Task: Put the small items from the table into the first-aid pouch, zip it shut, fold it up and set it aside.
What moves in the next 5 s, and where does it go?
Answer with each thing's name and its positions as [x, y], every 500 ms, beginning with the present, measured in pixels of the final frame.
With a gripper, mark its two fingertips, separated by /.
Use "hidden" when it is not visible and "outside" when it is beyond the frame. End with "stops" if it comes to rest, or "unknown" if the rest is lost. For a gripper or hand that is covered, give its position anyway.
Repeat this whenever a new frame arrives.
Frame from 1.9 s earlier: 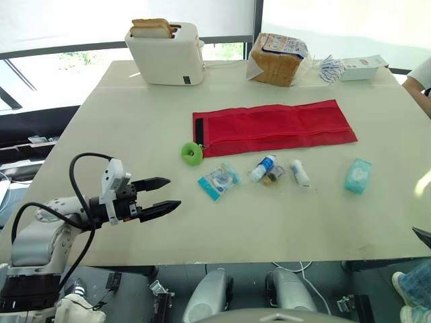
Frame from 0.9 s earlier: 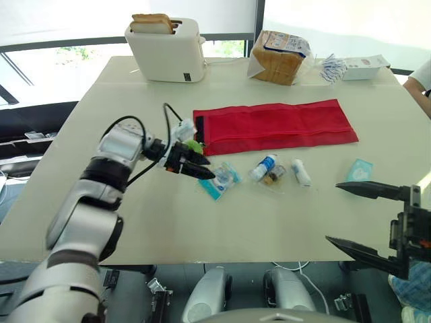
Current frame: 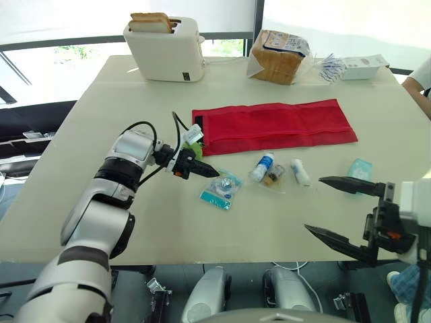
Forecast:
red first-aid pouch: [271, 127] [273, 127] [271, 127] [269, 127] [270, 127] [271, 127] [272, 127] [268, 125] [268, 126] [269, 133] [267, 138]
green ring zipper pull: [191, 151] [193, 151] [191, 151] [190, 151] [191, 152] [191, 152] [192, 152] [188, 152] [189, 155] [194, 171] [194, 181]
clear and teal packet: [222, 189] [224, 188] [222, 189] [228, 186] [240, 177] [252, 167] [264, 157] [280, 161] [280, 159] [263, 153] [241, 162]
left gripper: [219, 174]/[220, 175] [211, 179]/[213, 181] [222, 185]/[223, 187] [223, 179]/[223, 180] [222, 165]/[225, 168] [221, 151]/[227, 155] [220, 137]/[230, 142] [221, 128]/[228, 137] [231, 135]/[234, 140] [239, 141]/[241, 145] [236, 144]/[237, 147]
right gripper: [304, 225]/[319, 179] [274, 213]/[290, 171] [291, 220]/[304, 177] [278, 204]/[297, 172] [275, 190]/[287, 167] [271, 175]/[277, 161] [268, 161]/[267, 156] [283, 164]/[282, 160] [283, 163]/[282, 159] [266, 156]/[265, 151] [243, 163]/[242, 160]

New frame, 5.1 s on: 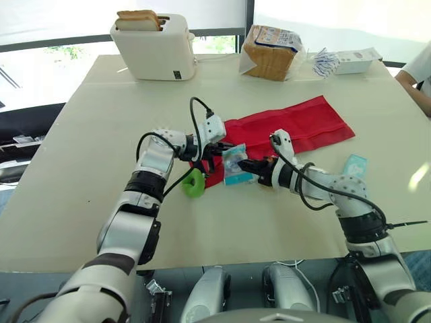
red first-aid pouch: [267, 139] [263, 140] [259, 137] [257, 134] [256, 131] [251, 137] stops
green ring zipper pull: [193, 183] [193, 184] [192, 180] [192, 177] [191, 174] [186, 183] [187, 182] stops
clear and teal packet: [236, 165] [233, 168] [229, 166] [227, 163] [225, 161] [224, 168] [221, 168] [220, 174] [224, 172] [229, 166] [228, 167]
white roll with blue label: [259, 171] hidden hidden hidden [246, 168] [247, 166] [247, 167] hidden [253, 166] [254, 165] hidden
small brown bottle in wrapper: [269, 178] [264, 178] [259, 176] [257, 174] [256, 173] [255, 174] [255, 175] [255, 176] [259, 177] stops
left gripper: [234, 145]/[236, 147] [234, 145]/[236, 148] [235, 146]/[235, 149] [233, 145]/[234, 147] [231, 143]/[232, 146] [225, 155]/[226, 157] [226, 151]/[227, 153] [228, 149]/[229, 151] [227, 147]/[228, 149] [226, 147]/[227, 150] [221, 148]/[223, 153]
right gripper: [238, 165]/[238, 162] [234, 167]/[234, 164] [230, 164]/[230, 161] [228, 160]/[228, 157] [225, 155]/[226, 153] [220, 147]/[221, 143] [224, 164]/[224, 161] [226, 167]/[227, 165] [230, 164]/[231, 161] [234, 153]/[235, 150] [230, 155]/[232, 152]

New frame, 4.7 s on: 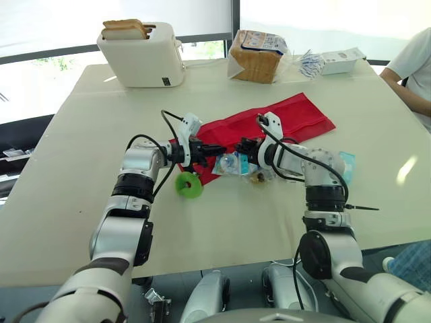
green ring zipper pull: [189, 185] [190, 185] [191, 184] [191, 184] [193, 185] [195, 185] [198, 185] [200, 186] stops
clear and teal packet: [230, 164] [227, 169] [224, 175] [224, 178] [228, 177] [237, 168] [235, 166] [229, 167] [227, 165] [224, 164] [219, 159]
left gripper: [226, 148]/[226, 151] [218, 148]/[220, 155] [210, 149]/[214, 160] [216, 152]/[222, 163] [219, 153]/[221, 157] [221, 152]/[221, 154] [223, 151]/[223, 153] [223, 152]/[224, 154] [222, 153]/[223, 155] stops
right gripper: [234, 148]/[236, 145] [228, 160]/[229, 157] [221, 173]/[222, 170] [224, 174]/[225, 171] [229, 171]/[230, 169] [239, 163]/[239, 161] [235, 159]/[236, 157] [229, 162]/[230, 159] [229, 165]/[230, 162] [228, 168]/[230, 165] [223, 166]/[224, 163]

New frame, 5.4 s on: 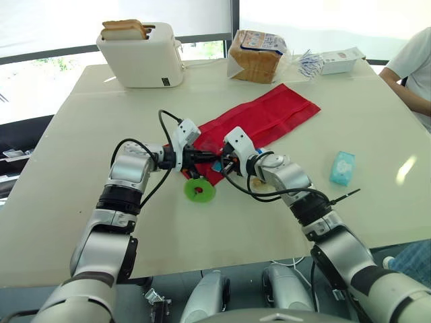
red first-aid pouch: [244, 134] [242, 134] [235, 133] [234, 134] [235, 136] [235, 138] [235, 137] [234, 137] [234, 141] stops
green ring zipper pull: [199, 190] [199, 191] [200, 192] [197, 192] [176, 186] [160, 178] hidden [158, 176] hidden hidden [152, 180]
clear and teal packet: [212, 154] [210, 155] [204, 151] [203, 152] [193, 150] [187, 145] [187, 145] hidden hidden hidden hidden
white roll with blue label: [255, 156] [255, 156] [249, 155] [251, 158] [258, 160] [265, 160] [266, 160] [265, 160] [266, 164] stops
small brown bottle in wrapper: [264, 180] [263, 181] [259, 181] [262, 180] [271, 178] [277, 178] stops
small white bandage roll: [286, 169] [286, 169] [283, 169] [285, 170] [292, 171] [299, 172] stops
left gripper: [220, 156]/[220, 158] [219, 156]/[219, 158] [215, 154]/[216, 157] [214, 157]/[215, 159] [203, 148]/[206, 156] [216, 134]/[223, 147] [236, 139]/[241, 147] [238, 141]/[240, 144] [236, 143]/[238, 146] [238, 145]/[239, 147] [241, 145]/[242, 147]
right gripper: [215, 162]/[217, 159] [215, 167]/[216, 164] [208, 161]/[210, 157] [219, 170]/[223, 159] [270, 178]/[284, 147] [313, 175]/[332, 142] [326, 172]/[347, 136] [331, 178]/[353, 140] [335, 193]/[359, 161] [310, 184]/[327, 155] [278, 168]/[284, 145]

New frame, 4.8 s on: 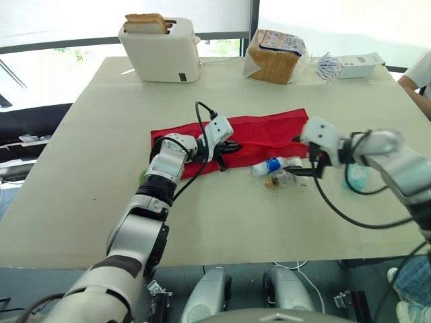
white roll with blue label: [267, 166] [265, 164] [276, 176] [278, 178] [280, 177] [273, 167] [270, 169] [273, 177] [274, 171] [274, 169] [271, 163]
small brown bottle in wrapper: [277, 180] [274, 178] [280, 192] [279, 194] [279, 192] [271, 183] [268, 185] [270, 196] [270, 191] stops
right gripper: [282, 168]/[292, 139] [273, 168]/[273, 154] [282, 181]/[286, 172] [279, 186]/[288, 176] [279, 185]/[289, 174] [273, 175]/[281, 167] [270, 177]/[279, 171] [271, 187]/[283, 178] [270, 182]/[284, 172] [267, 170]/[275, 166] [266, 163]/[272, 159]

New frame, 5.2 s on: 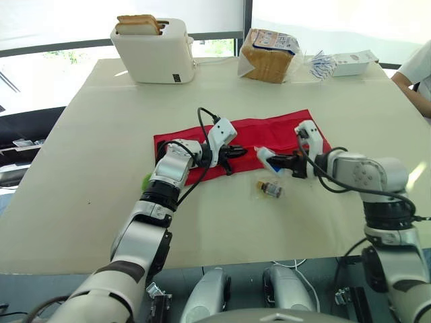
red first-aid pouch: [241, 146] [241, 147] [242, 149] [244, 150] [244, 152] [242, 152] [242, 153] [241, 152] [239, 152] [233, 152] [235, 150]
clear and teal packet: hidden hidden hidden hidden [188, 164] [188, 164] [188, 164] [187, 164] [185, 163] [175, 160] [176, 157]
white roll with blue label: [270, 160] [258, 159] [258, 159] [258, 159] [256, 159] [250, 156] [245, 149] [237, 143] [234, 144] [223, 142] [225, 141]
left gripper: [246, 149]/[248, 151] [245, 146]/[246, 149] [246, 147]/[247, 149] [247, 148]/[248, 150] [248, 148]/[248, 150] [247, 148]/[248, 150] [248, 146]/[249, 148] [246, 146]/[246, 148] [246, 153]/[246, 156] [230, 154]/[231, 156] [234, 152]/[235, 154]
right gripper: [266, 160]/[271, 157] [253, 157]/[256, 154] [251, 156]/[255, 153] [250, 155]/[254, 152] [250, 159]/[256, 154] [249, 165]/[257, 158] [247, 160]/[253, 155] [238, 153]/[243, 149] [251, 157]/[263, 141] [326, 193]/[342, 166] [369, 207]/[396, 182]

